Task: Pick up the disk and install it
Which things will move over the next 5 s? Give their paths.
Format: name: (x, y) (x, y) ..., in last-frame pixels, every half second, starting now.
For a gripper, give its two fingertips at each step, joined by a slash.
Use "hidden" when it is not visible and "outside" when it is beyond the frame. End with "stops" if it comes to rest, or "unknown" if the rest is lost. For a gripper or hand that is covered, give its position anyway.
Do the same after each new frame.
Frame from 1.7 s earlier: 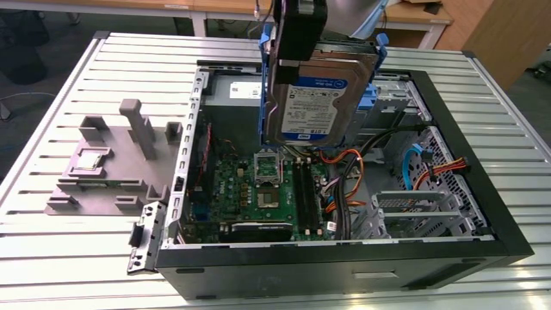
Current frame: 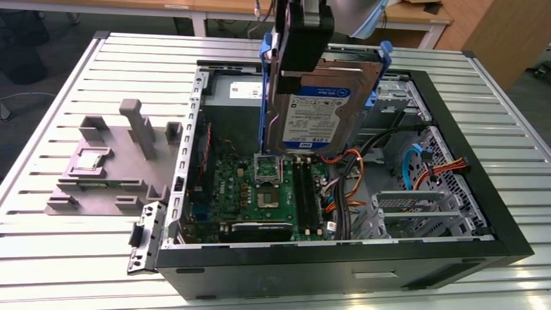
hard drive in blue caddy: (317, 104) (318, 107) (318, 109) (319, 110) (319, 110) (322, 111) (325, 111) (329, 112) (334, 112) (339, 112) (342, 112)
gripper: (291, 91)/(290, 73) (292, 93)/(290, 75) (292, 96)/(290, 77) (292, 97)/(290, 78) (292, 97)/(290, 78) (292, 99)/(291, 80) (292, 99)/(291, 80) (299, 99)/(297, 80) (308, 99)/(305, 80) (313, 99)/(310, 80) (317, 99)/(314, 81)

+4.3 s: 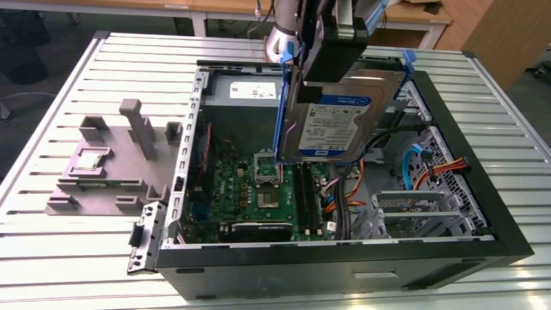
hard drive in blue caddy: (337, 112) (341, 112) (344, 112) (348, 112) (353, 112) (359, 113) (363, 113) (365, 113) (366, 114) stops
gripper: (311, 99)/(308, 80) (316, 99)/(313, 81) (319, 99)/(316, 81) (323, 100)/(320, 81) (330, 100)/(326, 81) (336, 100)/(332, 81) (342, 100)/(337, 82) (342, 101)/(338, 82) (342, 102)/(338, 83) stops

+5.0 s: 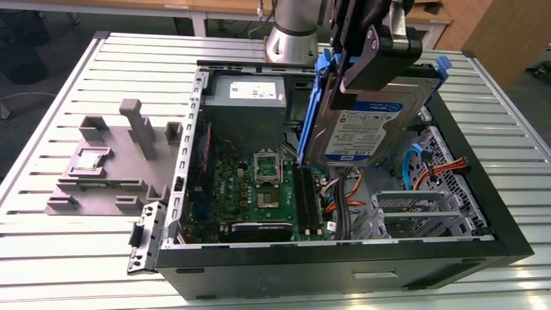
hard drive in blue caddy: (368, 117) (368, 117) (369, 117) (372, 117) (375, 118) (378, 118) (381, 118) (384, 123) (386, 126) (390, 126) (392, 129)
gripper: (343, 105)/(339, 86) (343, 105)/(339, 86) (343, 105)/(339, 86) (346, 106)/(341, 86) (352, 106)/(347, 87) (356, 106)/(350, 87) (357, 108)/(352, 89) (359, 113)/(354, 94) (363, 116)/(357, 96) (368, 116)/(362, 97) (368, 116)/(362, 97)

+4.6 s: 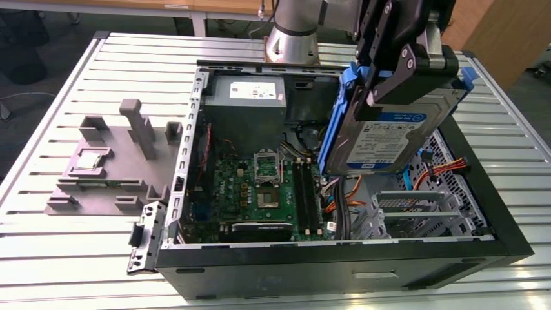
hard drive in blue caddy: (391, 127) (392, 129) (393, 132) (394, 134) (396, 137) (400, 139) (405, 141) (411, 143) (416, 144) (421, 145) (423, 146)
gripper: (368, 116)/(362, 97) (368, 116)/(362, 97) (368, 116)/(362, 97) (370, 120)/(363, 100) (372, 128)/(366, 107) (377, 129)/(370, 109) (385, 132)/(377, 111) (392, 133)/(385, 113) (397, 135)/(389, 114) (402, 136)/(394, 116) (404, 137)/(396, 116)

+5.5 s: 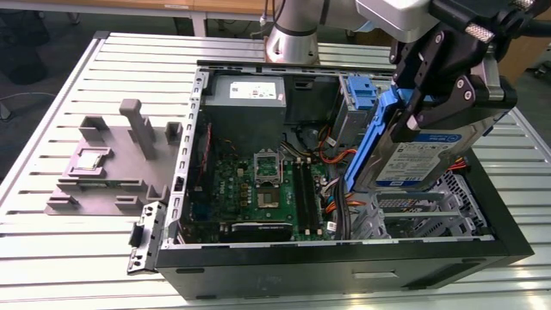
hard drive in blue caddy: (423, 146) (426, 146) (430, 146) (433, 146) (436, 146) (440, 148) (443, 150) (447, 153) (450, 155) stops
gripper: (404, 137)/(396, 117) (405, 137)/(396, 117) (406, 137)/(398, 117) (414, 137)/(405, 117) (420, 137)/(411, 117) (423, 138)/(413, 118) (427, 140)/(417, 120) (431, 144)/(422, 123) (435, 147)/(426, 127) stops

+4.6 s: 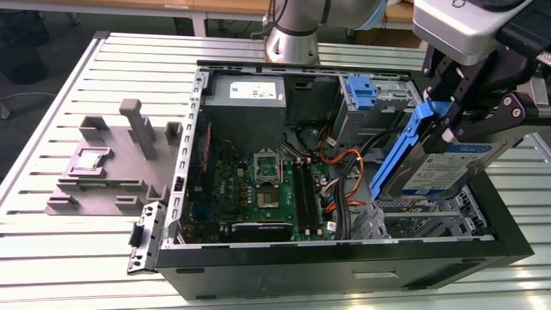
hard drive in blue caddy: (451, 155) (453, 156) (454, 156) (454, 156) (456, 156) (459, 156) (461, 157) (460, 160) (460, 162) (459, 164) (458, 167)
gripper: (437, 148)/(427, 127) (438, 148)/(428, 127) (439, 148)/(429, 127) (439, 148)/(429, 127) (441, 148)/(431, 127) (447, 148)/(437, 128) (447, 149)/(437, 129) (446, 152)/(436, 132) (446, 155)/(436, 135) (446, 157)/(436, 137) (444, 160)/(434, 140)

